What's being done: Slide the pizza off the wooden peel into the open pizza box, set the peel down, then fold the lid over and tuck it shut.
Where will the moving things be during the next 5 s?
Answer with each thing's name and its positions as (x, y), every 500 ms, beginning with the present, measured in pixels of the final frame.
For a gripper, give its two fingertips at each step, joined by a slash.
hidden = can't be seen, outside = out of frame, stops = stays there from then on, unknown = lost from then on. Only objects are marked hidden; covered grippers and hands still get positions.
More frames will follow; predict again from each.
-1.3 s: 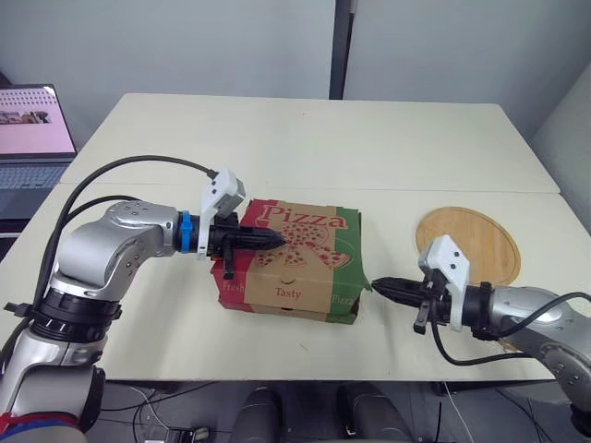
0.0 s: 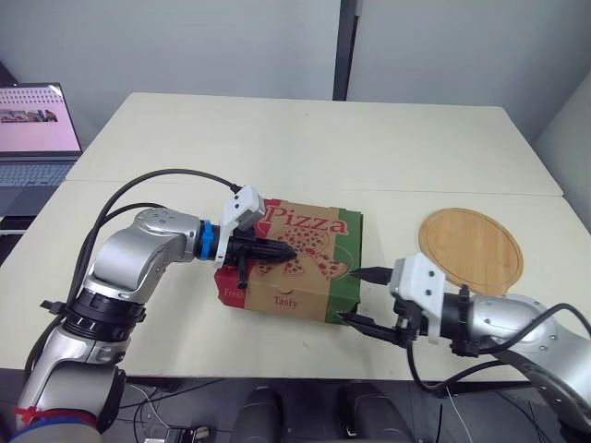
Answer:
left gripper: (296, 256)/(295, 252) (298, 262)/(296, 258) (293, 273)/(292, 269) (290, 277)/(288, 273) (288, 275)/(287, 272) (285, 270)/(284, 268) (284, 270)/(284, 267) (284, 272)/(283, 269) (234, 257)/(233, 253) (214, 259)/(213, 255) (234, 269)/(233, 265)
right gripper: (336, 314)/(348, 273) (331, 300)/(344, 263) (337, 297)/(351, 261) (350, 295)/(364, 263) (359, 288)/(372, 265) (356, 290)/(357, 287) (348, 297)/(349, 293) (371, 291)/(373, 288) (345, 296)/(346, 293) (327, 299)/(328, 297) (327, 299)/(329, 296)

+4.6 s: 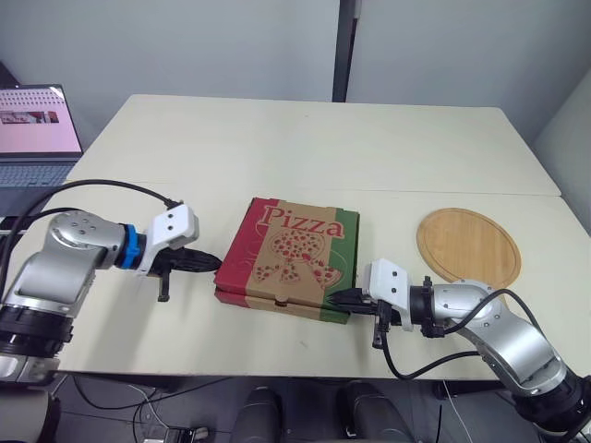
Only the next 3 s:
cardboard pizza box: (292, 259) (299, 260) (302, 261) (304, 261) (304, 261) (305, 262) (312, 262)
left gripper: (223, 266)/(222, 262) (236, 270)/(235, 266) (232, 262)/(231, 258) (241, 265)/(240, 262) (246, 262)/(245, 258) (243, 268)/(242, 263) (251, 276)/(249, 271)
right gripper: (326, 299)/(328, 296) (328, 299)/(329, 296) (330, 298)/(331, 296) (331, 298)/(332, 295) (347, 274)/(349, 270) (367, 267)/(369, 264) (373, 265)/(375, 262)

